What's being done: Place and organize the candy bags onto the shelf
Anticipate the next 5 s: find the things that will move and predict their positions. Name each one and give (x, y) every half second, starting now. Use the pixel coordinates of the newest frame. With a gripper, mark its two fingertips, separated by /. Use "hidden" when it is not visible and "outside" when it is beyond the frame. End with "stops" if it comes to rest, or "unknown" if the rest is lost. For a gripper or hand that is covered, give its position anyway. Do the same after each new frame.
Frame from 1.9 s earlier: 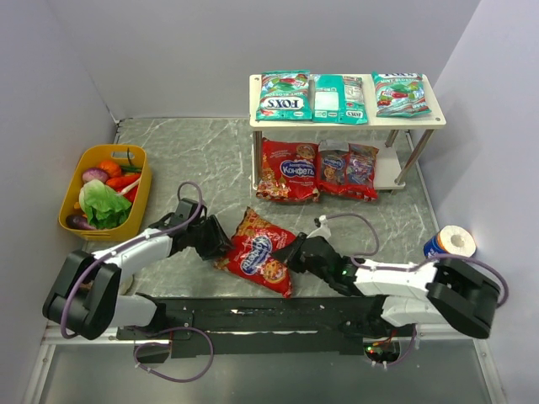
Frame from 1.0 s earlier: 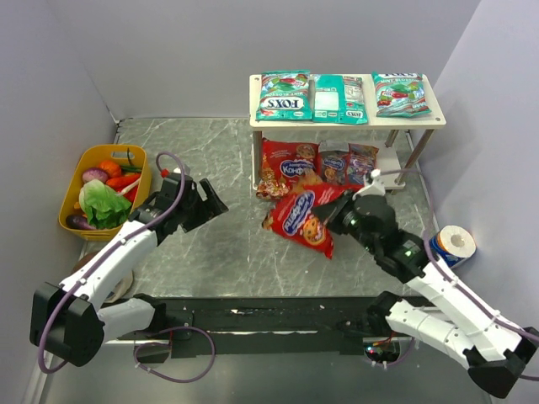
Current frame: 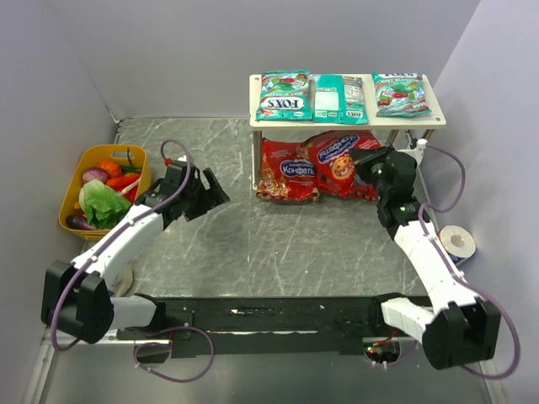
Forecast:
red candy bag: (339, 157) (354, 156) (372, 153) (378, 158) stops
robot's right gripper: (353, 149)/(353, 149) (365, 144)/(365, 144) (382, 147)/(382, 147) (385, 167)/(385, 167) (389, 172)/(389, 188) (387, 159)/(393, 182) (383, 154)/(389, 172) (362, 149)/(365, 156) (366, 154)/(368, 159) (381, 163)/(383, 167) (380, 172)/(381, 177)

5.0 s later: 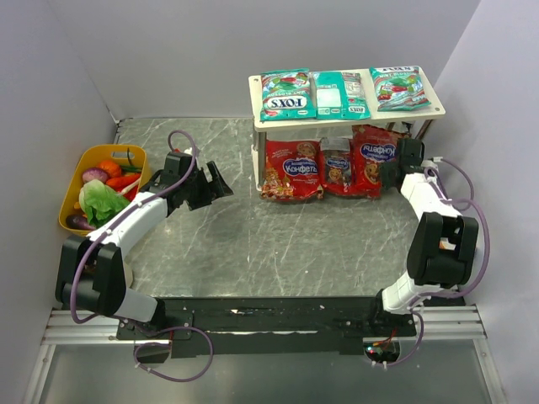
red candy bag: (378, 157) (377, 156) (376, 131) (376, 130) (371, 131) (371, 132) (371, 133) (369, 135) (365, 139) (362, 141) (360, 143)
white two-tier shelf: (342, 128) (342, 127) (334, 113) (334, 113) (334, 113) (334, 113) (334, 113) (332, 115) (325, 119) (321, 121) (319, 122)
red candy bag: (292, 170) (292, 170) (296, 160) (296, 160) (296, 160) (296, 160) (296, 160) (293, 162) (287, 168) (283, 170) (281, 170)
red candy bag with grey panel: (349, 168) (349, 168) (345, 147) (345, 146) (345, 146) (345, 146) (345, 146) (343, 149) (338, 155) (335, 157) (333, 158)
teal Fox's candy bag: (286, 95) (286, 95) (289, 87) (289, 87) (289, 87) (289, 87) (289, 87) (285, 89) (277, 95) (272, 97) (268, 97)
teal candy bag with white label: (340, 95) (340, 94) (336, 79) (336, 79) (336, 79) (336, 79) (336, 79) (333, 81) (326, 87) (321, 89) (319, 90)
teal Fox's candy bag: (399, 88) (398, 87) (387, 63) (387, 63) (387, 63) (387, 63) (387, 63) (384, 65) (378, 71) (374, 73) (373, 75)
robot's left gripper: (211, 202)/(231, 192) (210, 201)/(231, 192) (210, 201)/(231, 192) (212, 200)/(232, 191) (233, 174)/(254, 171) (255, 151)/(277, 155) (269, 140)/(280, 142) (271, 142)/(278, 143) (255, 151)/(263, 152) (255, 153)/(263, 154) (252, 153)/(259, 155)
robot's right gripper: (380, 171)/(381, 177) (352, 147)/(365, 161) (322, 149)/(340, 153) (320, 160)/(337, 167) (350, 150)/(365, 161) (360, 153)/(374, 166) (365, 151)/(379, 164) (378, 144)/(390, 158) (390, 135)/(404, 150) (391, 120)/(409, 131) (388, 115)/(396, 117)

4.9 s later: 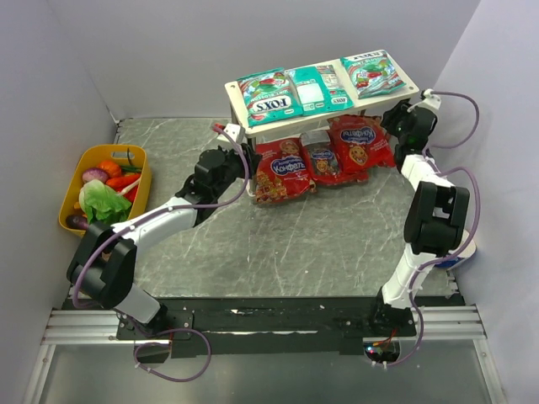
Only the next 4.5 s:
red candy bag: (360, 142) (360, 149) (363, 156) stops
teal Fox's candy bag: (372, 74) (376, 81) (381, 89) stops
robot's left gripper: (252, 153)/(259, 155) (246, 150)/(253, 152) (241, 146)/(250, 147) (239, 153)/(250, 153) (239, 153)/(249, 153) (239, 153)/(248, 153) (239, 153)/(248, 153) (239, 153)/(248, 153) (219, 157)/(243, 155) (191, 165)/(218, 161)
robot's right gripper: (386, 113)/(397, 118) (392, 124)/(400, 127) (383, 136)/(404, 146) (347, 147)/(366, 154) (347, 146)/(357, 151) (355, 154)/(365, 160) (343, 155)/(352, 160) (352, 173)/(360, 180) (350, 161)/(372, 175) (359, 182)/(383, 197)

